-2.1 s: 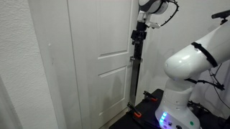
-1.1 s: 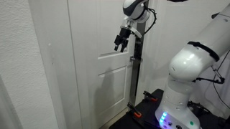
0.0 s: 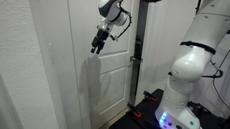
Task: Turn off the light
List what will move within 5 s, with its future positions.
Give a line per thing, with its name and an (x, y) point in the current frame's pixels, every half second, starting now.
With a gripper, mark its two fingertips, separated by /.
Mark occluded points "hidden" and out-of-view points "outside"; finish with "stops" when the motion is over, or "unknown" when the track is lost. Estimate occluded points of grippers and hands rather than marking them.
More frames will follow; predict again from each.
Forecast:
gripper: (97, 54)/(92, 53) (87, 54)/(82, 54) (80, 54)/(76, 54) (73, 51)/(72, 51) (67, 49)/(67, 49) (66, 51)/(66, 51) (66, 55)/(66, 55) (63, 55)/(63, 55) (58, 55)/(58, 56) (56, 57)/(56, 57) (56, 58)/(56, 58)

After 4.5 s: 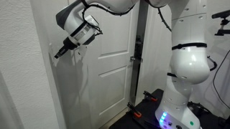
gripper: (56, 57)/(56, 57) (56, 58)/(56, 58) (56, 57)/(56, 57) (57, 58)/(57, 58) (58, 58)/(58, 58) (59, 58)/(59, 58) (58, 49)/(58, 49) (54, 51)/(54, 51) (55, 56)/(55, 56) (55, 58)/(55, 58) (55, 58)/(55, 58)

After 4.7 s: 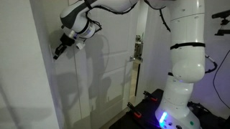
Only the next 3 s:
gripper: (55, 58)/(55, 58) (55, 58)/(55, 58) (61, 61)/(61, 61) (72, 61)/(72, 61) (85, 54)/(85, 54) (102, 43)/(102, 43) (117, 33)/(117, 31)

